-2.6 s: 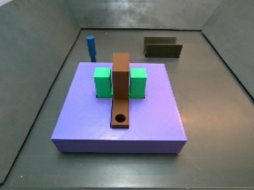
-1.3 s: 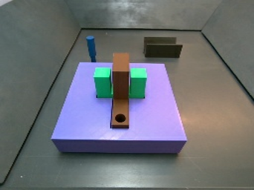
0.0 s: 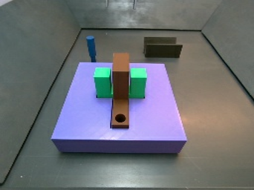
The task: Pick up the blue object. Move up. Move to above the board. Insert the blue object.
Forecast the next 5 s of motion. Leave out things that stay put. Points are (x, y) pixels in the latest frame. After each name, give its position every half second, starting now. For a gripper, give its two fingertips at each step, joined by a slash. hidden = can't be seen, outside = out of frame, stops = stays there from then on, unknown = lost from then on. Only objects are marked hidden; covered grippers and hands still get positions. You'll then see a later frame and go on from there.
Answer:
blue peg: (92, 50) (92, 50) (92, 50) (92, 50) (92, 50) (92, 50) (92, 50) (92, 50) (91, 50) (86, 50) (87, 50)
gripper: (133, 7)/(108, 5) (132, 15)/(106, 13) (121, 19)/(92, 17) (114, 29)/(83, 28) (104, 34)/(73, 33) (103, 39)/(74, 39) (102, 47)/(73, 47) (101, 48)/(73, 47) (100, 50)/(72, 49) (92, 50)/(79, 50) (93, 50)/(80, 49)

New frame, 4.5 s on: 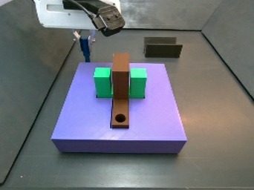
blue peg: (86, 50) (87, 50) (87, 50) (89, 44) (81, 8) hidden hidden hidden (129, 11) (135, 42) (127, 73)
gripper: (92, 50)/(79, 50) (93, 50)/(80, 49) (93, 50)/(81, 50) (95, 44)/(82, 45) outside outside outside outside outside (152, 43)/(121, 44) (138, 78)/(113, 78)

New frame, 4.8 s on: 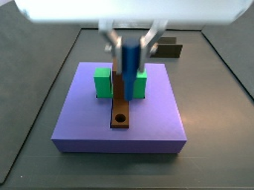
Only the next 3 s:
blue peg: (130, 67) (123, 82) (120, 94) (119, 101) (121, 106) (120, 111) (119, 113)
gripper: (144, 66)/(116, 66) (136, 87)/(111, 87) (131, 93)/(106, 94) (130, 100)/(107, 100) (130, 108)/(107, 108) (132, 106)/(110, 106) (129, 115)/(107, 115)

